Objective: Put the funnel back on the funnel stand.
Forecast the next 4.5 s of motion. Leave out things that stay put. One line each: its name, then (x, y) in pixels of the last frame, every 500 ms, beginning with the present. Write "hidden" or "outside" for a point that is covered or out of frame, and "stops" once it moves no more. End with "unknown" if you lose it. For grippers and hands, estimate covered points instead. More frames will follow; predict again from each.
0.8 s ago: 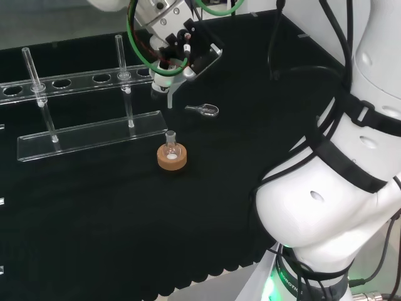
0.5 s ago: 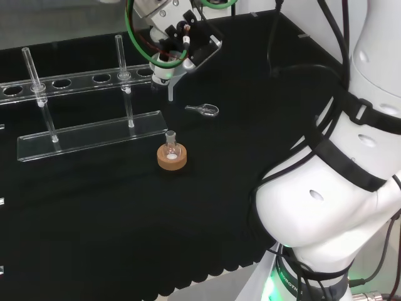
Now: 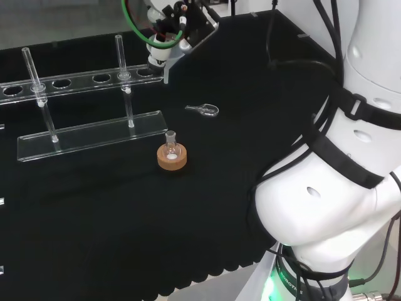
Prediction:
translucent plastic funnel: (167, 58) (167, 46) (146, 41) (144, 42) (146, 46) (147, 55) (148, 60) (148, 63) (145, 70) (145, 70)
robot's hand: (164, 56) (164, 44) (147, 38) (137, 42) (145, 45) (145, 53) (146, 61) (147, 65) (143, 52) (152, 40)

